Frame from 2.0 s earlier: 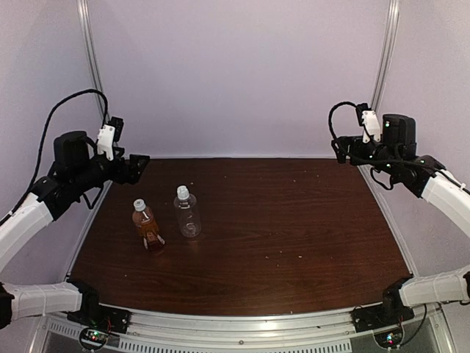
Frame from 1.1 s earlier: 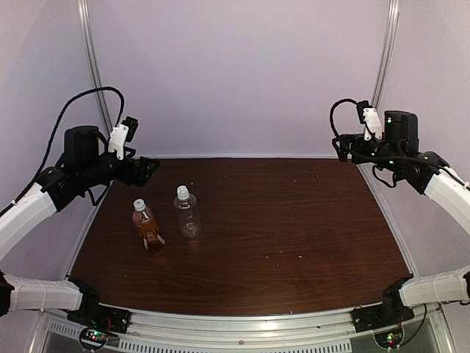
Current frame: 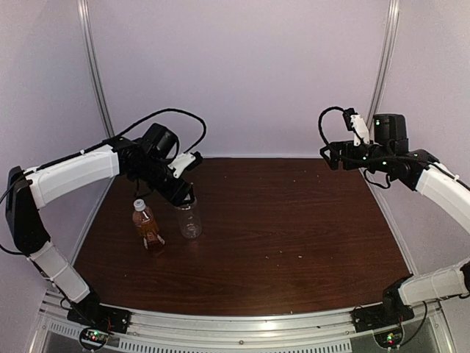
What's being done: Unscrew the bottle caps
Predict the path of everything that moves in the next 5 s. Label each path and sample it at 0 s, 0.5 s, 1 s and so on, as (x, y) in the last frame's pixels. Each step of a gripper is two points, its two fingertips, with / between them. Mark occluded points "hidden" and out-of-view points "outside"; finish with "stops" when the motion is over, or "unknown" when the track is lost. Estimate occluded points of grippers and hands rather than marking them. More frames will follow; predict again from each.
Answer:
clear plastic bottle: (188, 215) (189, 215) (223, 198) (246, 191) (256, 191) (256, 191) (252, 196) (249, 200) (251, 199) (258, 191) (260, 192)
white bottle cap: (184, 195) (184, 193) (202, 172) (220, 164) (229, 163) (229, 164) (228, 166) (227, 166) (230, 165) (234, 160) (237, 163)
robot's left gripper: (181, 192)/(193, 201) (183, 192)/(189, 196) (202, 174)/(206, 177) (222, 167)/(225, 168) (230, 165)/(233, 166) (231, 164)/(233, 166) (226, 155)/(227, 164) (235, 157)/(233, 165) (236, 157)/(236, 161) (237, 154)/(243, 152) (233, 153)/(246, 155)
robot's right gripper: (320, 152)/(345, 149) (319, 153)/(343, 149) (300, 159)/(319, 150) (262, 194)/(273, 173) (250, 204)/(259, 183) (251, 202)/(257, 186) (248, 214)/(251, 200) (245, 210)/(245, 199) (247, 208)/(249, 197) (252, 197)/(261, 184) (257, 200)/(264, 187)

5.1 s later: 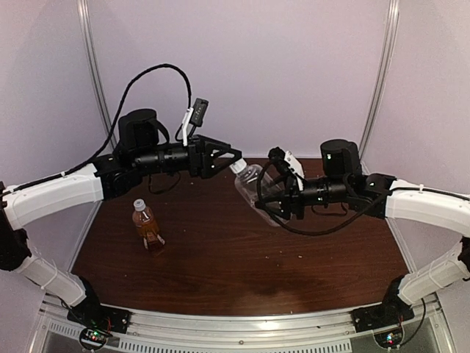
clear plastic bottle: (261, 194) (255, 203) (253, 204) (254, 200) (256, 195) (258, 189) (257, 191) (256, 197) (255, 194) (256, 184) (259, 182)
white bottle cap: (238, 165) (233, 172) (231, 171) (231, 166) (233, 161) (234, 157) (235, 159) (235, 162) (233, 159) (233, 152) (237, 151)
robot's left gripper: (230, 148)/(241, 156) (240, 151)/(235, 169) (242, 159)/(236, 173) (241, 158)/(239, 165) (240, 148)/(246, 147) (239, 149)/(251, 150) (234, 138)/(241, 154) (245, 153)/(241, 171) (247, 156)/(245, 164) (238, 146)/(244, 146) (235, 144)/(245, 142)
robot's right gripper: (257, 204)/(261, 191) (254, 216)/(251, 204) (253, 215)/(248, 204) (251, 210)/(248, 199) (253, 191)/(260, 180) (255, 191)/(261, 180) (254, 203)/(255, 191) (255, 209)/(251, 197) (254, 209)/(249, 197) (251, 191)/(257, 179) (254, 189)/(261, 177)

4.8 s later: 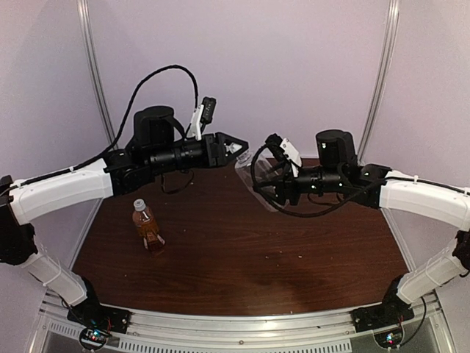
clear plastic bottle: (259, 181) (257, 185) (253, 191) (251, 194) (252, 192) (254, 187) (256, 182) (255, 184) (255, 188) (253, 194) (253, 196)
white bottle cap: (236, 150) (235, 154) (231, 157) (229, 158) (229, 156) (231, 152) (233, 148) (237, 152) (234, 153) (234, 157) (234, 159)
robot's left gripper: (238, 147)/(247, 145) (231, 142)/(239, 144) (229, 135)/(225, 155) (237, 142)/(229, 157) (240, 149)/(234, 161) (240, 149)/(239, 154) (238, 143)/(245, 142) (242, 145)/(255, 146) (236, 139)/(247, 148) (242, 141)/(238, 161) (246, 151)/(241, 163)
robot's right gripper: (254, 189)/(261, 177) (252, 196)/(256, 183) (250, 204)/(248, 192) (249, 205)/(245, 194) (249, 205)/(244, 194) (248, 201)/(247, 190) (251, 188)/(256, 177) (250, 192)/(254, 182) (251, 197)/(251, 186) (252, 206)/(247, 196) (253, 207)/(247, 197)

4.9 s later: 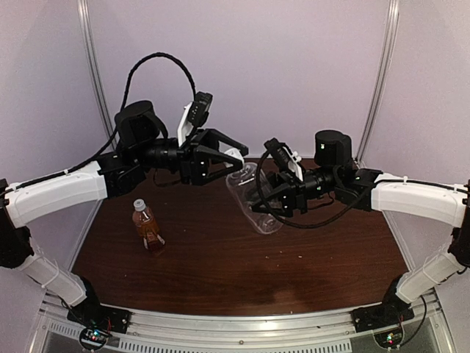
clear plastic bottle: (253, 196) (253, 196) (252, 186) (254, 182) (255, 183) (255, 183) (255, 184) (254, 182) (250, 186) (247, 191) (247, 193)
white bottle cap: (234, 160) (234, 157) (230, 150) (231, 146) (234, 146) (235, 147) (236, 148) (239, 143) (238, 147) (236, 152) (235, 153)
robot's left gripper: (247, 151)/(241, 165) (244, 149)/(241, 157) (233, 140)/(239, 140) (235, 142)/(242, 141) (238, 138)/(244, 138) (240, 140)/(247, 140) (239, 142)/(251, 142) (221, 120)/(230, 128) (234, 138)/(238, 155) (241, 139)/(239, 157) (245, 143)/(242, 155)
robot's right gripper: (252, 207)/(247, 197) (252, 206)/(246, 196) (247, 190)/(251, 180) (249, 191)/(253, 181) (250, 190)/(254, 180) (250, 191)/(253, 181) (251, 192)/(253, 181) (252, 189)/(252, 179) (247, 198)/(244, 188) (246, 199)/(241, 190) (246, 200)/(241, 191)

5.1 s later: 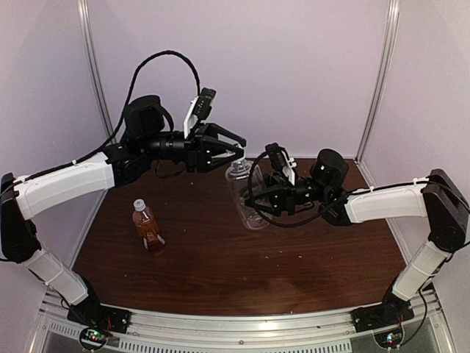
clear plastic bottle: (247, 193) (247, 191) (250, 184) (255, 176) (261, 169) (279, 162) (284, 167) (285, 171) (286, 173) (288, 174) (289, 177)
white bottle cap: (235, 154) (235, 153) (233, 147) (229, 140) (220, 139) (221, 184) (237, 214) (243, 224) (244, 226) (242, 229) (240, 230)
robot's left gripper: (245, 143)/(243, 153) (245, 147)/(244, 153) (240, 137)/(245, 138) (232, 133)/(240, 133) (222, 130)/(230, 131) (220, 173)/(228, 177) (240, 212)/(246, 217) (247, 215)/(253, 220) (246, 218)/(252, 223) (244, 221)/(250, 226) (239, 220)/(250, 229)
robot's right gripper: (246, 201)/(241, 193) (245, 202)/(241, 194) (246, 189)/(249, 181) (249, 183)/(254, 175) (254, 176)/(260, 167) (272, 168)/(278, 159) (277, 172)/(284, 164) (278, 177)/(286, 169) (280, 178)/(287, 171) (282, 180)/(289, 173) (283, 181)/(290, 174)

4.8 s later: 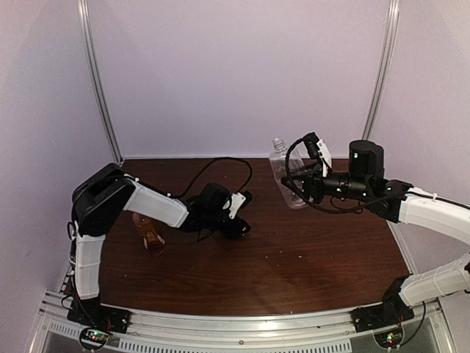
clear plastic bottle: (289, 176) (289, 178) (287, 184) (284, 190) (282, 193) (281, 193) (274, 192) (263, 193) (259, 198) (259, 202) (259, 203)
robot's left gripper: (240, 222)/(249, 229) (241, 197)/(256, 209) (243, 159)/(258, 175) (259, 149)/(267, 160) (271, 160)/(276, 166) (273, 163)/(276, 167) (269, 164)/(272, 168) (258, 167)/(264, 172) (259, 177)/(266, 182) (260, 180)/(266, 185) (256, 171)/(272, 184)
robot's right gripper: (282, 180)/(290, 174) (285, 183)/(292, 176) (283, 190)/(288, 182) (279, 199)/(282, 190) (277, 200)/(280, 192) (277, 201)/(280, 191) (275, 204)/(285, 187) (281, 197)/(297, 182) (284, 195)/(301, 180) stops

